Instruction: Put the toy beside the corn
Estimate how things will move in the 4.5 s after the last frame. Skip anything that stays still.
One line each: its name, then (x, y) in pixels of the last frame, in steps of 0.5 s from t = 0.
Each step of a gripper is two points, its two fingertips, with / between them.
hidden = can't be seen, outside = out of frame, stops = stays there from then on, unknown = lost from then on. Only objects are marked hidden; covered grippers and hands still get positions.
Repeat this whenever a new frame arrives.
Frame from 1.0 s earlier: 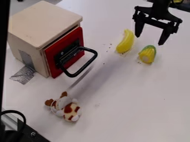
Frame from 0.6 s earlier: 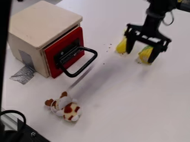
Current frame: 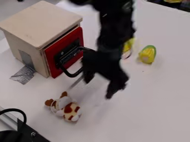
brown and white plush toy: (64, 107) (64, 107) (64, 107) (67, 105) (67, 105) (78, 102) (113, 81) (149, 58) (159, 59) (170, 59)
black robot gripper: (86, 83)/(108, 98) (55, 98)/(74, 115) (49, 98)/(68, 113) (57, 97)/(74, 110) (60, 98)/(73, 109) (73, 97)/(80, 103) (109, 75)/(114, 79) (145, 53)/(151, 56) (156, 52)/(163, 57) (166, 51)/(174, 57)

